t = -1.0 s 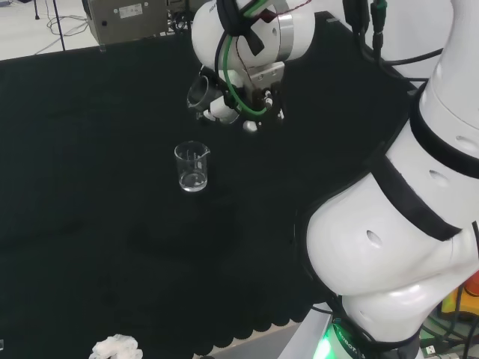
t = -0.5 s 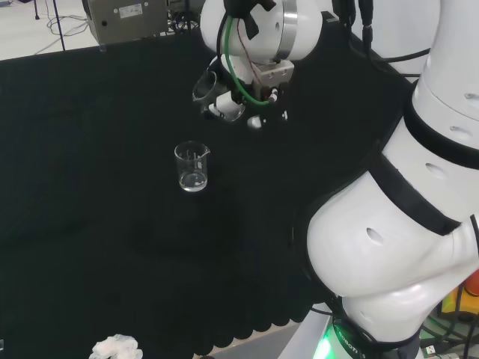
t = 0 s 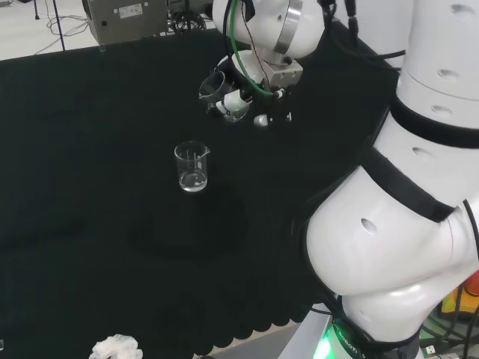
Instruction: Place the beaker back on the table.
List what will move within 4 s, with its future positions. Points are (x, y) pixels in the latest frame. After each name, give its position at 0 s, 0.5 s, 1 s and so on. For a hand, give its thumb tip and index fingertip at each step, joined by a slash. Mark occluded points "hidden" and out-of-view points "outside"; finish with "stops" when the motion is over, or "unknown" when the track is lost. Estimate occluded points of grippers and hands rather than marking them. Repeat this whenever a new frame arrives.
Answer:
clear glass beaker: (224, 96) (213, 107) (205, 115) (206, 121) (207, 124) stops
five-fingered robot hand: (211, 111)/(214, 77) (200, 118)/(205, 87) (192, 123)/(198, 95) (193, 126)/(200, 100) (194, 128)/(202, 103) (193, 132)/(201, 105) (199, 133)/(205, 100) (208, 124)/(212, 82) (218, 111)/(223, 68)

